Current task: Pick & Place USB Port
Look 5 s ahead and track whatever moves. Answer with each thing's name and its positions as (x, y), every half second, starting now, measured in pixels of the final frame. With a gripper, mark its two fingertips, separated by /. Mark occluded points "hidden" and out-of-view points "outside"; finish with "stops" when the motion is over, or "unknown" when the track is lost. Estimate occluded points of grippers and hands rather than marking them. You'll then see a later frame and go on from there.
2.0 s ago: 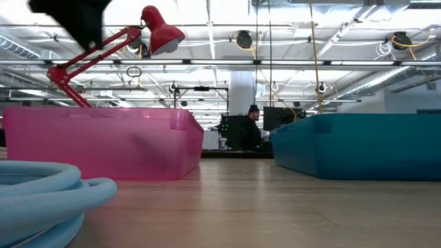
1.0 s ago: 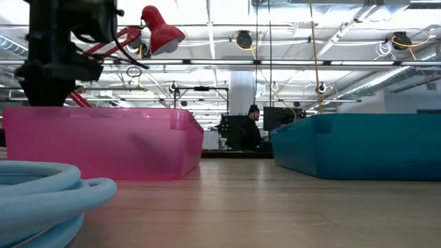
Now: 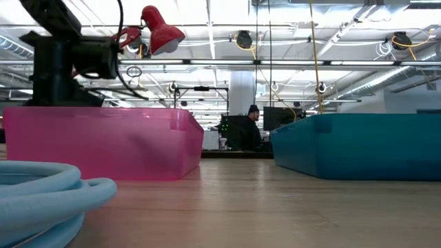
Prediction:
white coiled cable: hidden (94, 48) (107, 22) (136, 2) hidden hidden hidden hidden hidden hidden hidden
robot's left gripper: (44, 158)/(46, 158) (91, 90)/(92, 90) outside outside outside outside outside outside outside outside outside

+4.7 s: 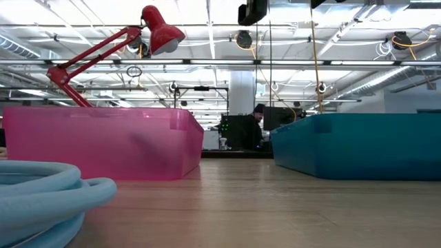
white coiled cable: hidden hidden (286, 44) (315, 77) (338, 104) (339, 105) hidden hidden hidden hidden hidden
robot's right gripper: outside outside (305, 20)/(306, 23) (323, 72)/(324, 73) (327, 77)/(334, 90) (338, 87)/(349, 102) (340, 106)/(353, 116) outside outside (274, 24)/(274, 31) outside

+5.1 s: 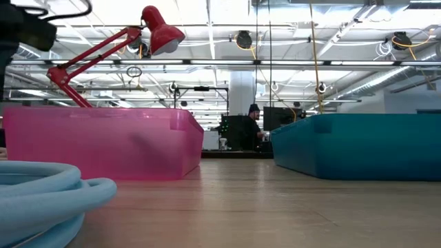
robot's left gripper: outside (0, 122)/outside outside outside outside outside outside outside outside outside outside

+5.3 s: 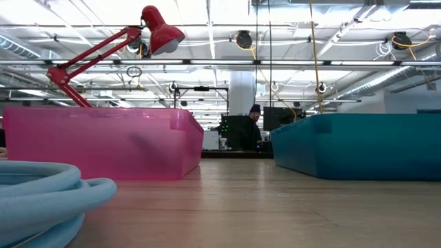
small item in clear bag: hidden (100, 7) (101, 99) hidden hidden hidden hidden hidden hidden hidden hidden
robot's left gripper: outside outside (123, 99)/(123, 99) (94, 119)/(98, 119) (116, 114)/(127, 108) (112, 141)/(112, 141) (133, 155)/(133, 155) (153, 147)/(153, 147) (166, 127)/(166, 127) (107, 58)/(107, 58) outside

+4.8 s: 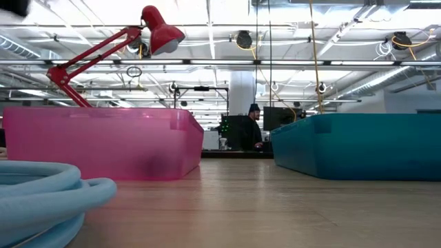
robot's left gripper: outside outside outside outside outside (126, 62)/(126, 62) (120, 122)/(121, 121) (138, 116)/(151, 106) outside outside outside

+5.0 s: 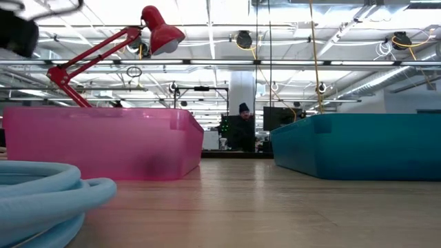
beige coiled cable: (1, 154) (1, 154) (19, 63) (167, 15) (255, 67) (300, 51) (296, 56) (285, 61) (283, 52) (283, 39) (325, 86)
robot's left gripper: outside outside outside outside (273, 29)/(275, 24) (324, 6)/outside (297, 57)/(300, 54) (306, 42)/(309, 39) (313, 27)/(316, 24) (309, 3)/outside outside
robot's right gripper: outside outside outside outside outside outside (356, 27)/(365, 41) (301, 15)/(311, 48) (299, 18)/(306, 41) (300, 18)/(300, 19) (309, 36)/(310, 36)

